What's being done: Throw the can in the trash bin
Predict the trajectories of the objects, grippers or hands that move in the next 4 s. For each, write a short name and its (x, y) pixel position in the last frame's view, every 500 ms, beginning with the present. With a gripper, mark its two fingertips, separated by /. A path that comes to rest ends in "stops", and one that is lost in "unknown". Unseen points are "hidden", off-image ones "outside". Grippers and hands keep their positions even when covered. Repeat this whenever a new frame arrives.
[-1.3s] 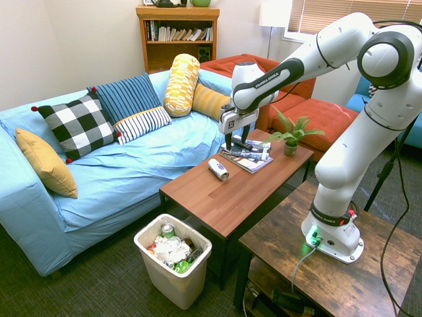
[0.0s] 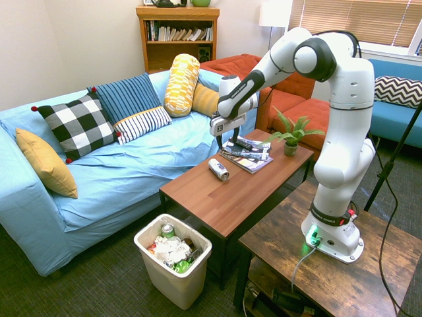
silver drink can: (218, 170) (218, 170) (218, 170) (219, 170) (220, 169) (222, 167) (210, 169) (197, 182) (187, 207)
robot gripper: (221, 150)/(234, 143) (217, 159)/(230, 152) (214, 167)/(227, 160) (215, 173)/(228, 165) (217, 175)/(228, 167) (219, 172)/(228, 166) (206, 174)/(214, 167) (192, 187)/(200, 179) (183, 212)/(191, 203)

